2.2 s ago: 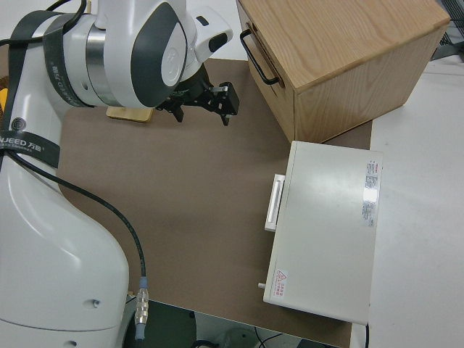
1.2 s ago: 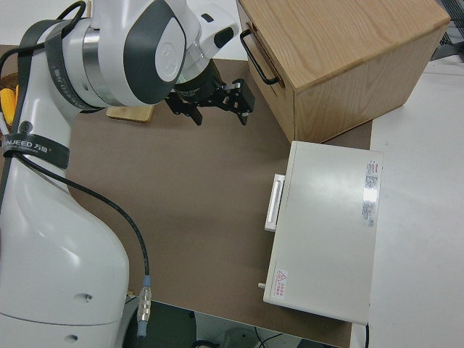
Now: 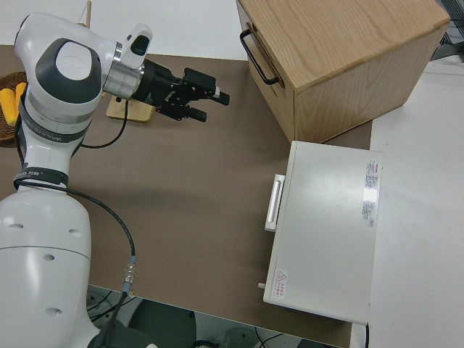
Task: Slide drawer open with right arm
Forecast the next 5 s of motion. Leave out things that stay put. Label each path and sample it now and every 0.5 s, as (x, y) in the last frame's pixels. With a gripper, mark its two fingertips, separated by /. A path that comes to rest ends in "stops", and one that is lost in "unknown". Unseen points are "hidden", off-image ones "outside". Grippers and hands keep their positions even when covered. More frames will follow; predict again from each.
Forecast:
robot's right gripper: (229, 102)/(208, 118) (233, 80)/(216, 102) (230, 86)/(218, 108) (226, 82)/(223, 106) (230, 73)/(231, 98) (238, 64)/(243, 90) (247, 58)/(253, 84) (250, 48)/(254, 74) (252, 47)/(255, 70) (260, 50)/(263, 65) (260, 51)/(261, 57)

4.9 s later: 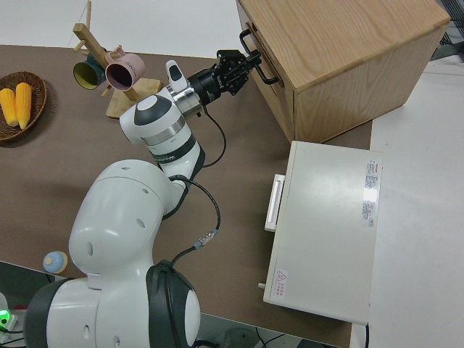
wooden drawer with black handle: (315, 41) (300, 47) (286, 53) (273, 58) (261, 63) (249, 68) (238, 73) (227, 78) (219, 81) stops
small green carton: hidden hidden (273, 73) (266, 76) (254, 82) (241, 87) (231, 92) (220, 97) (211, 101) stops
robot's right gripper: (260, 51)/(261, 57) (248, 57)/(249, 62) (227, 66)/(229, 71) (214, 73)/(215, 78) (199, 80)/(201, 84) (188, 84)/(190, 89) (176, 90)/(178, 95) (163, 96)/(165, 100) (157, 99)/(160, 103) (156, 98)/(160, 104) (142, 88)/(156, 107)

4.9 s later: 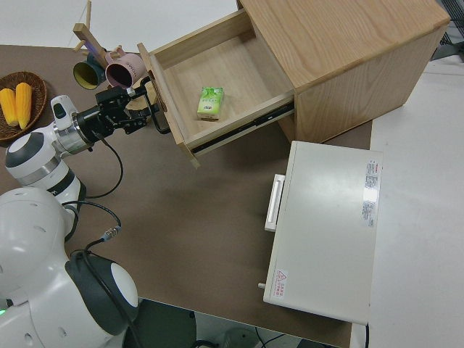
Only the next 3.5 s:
robot's right gripper: (147, 90)/(158, 106) (139, 89)/(153, 108) (130, 101)/(141, 117) (119, 107)/(117, 119) (126, 111)/(113, 118) (151, 111)/(125, 116) (184, 112)/(148, 111) (215, 112)/(176, 110)

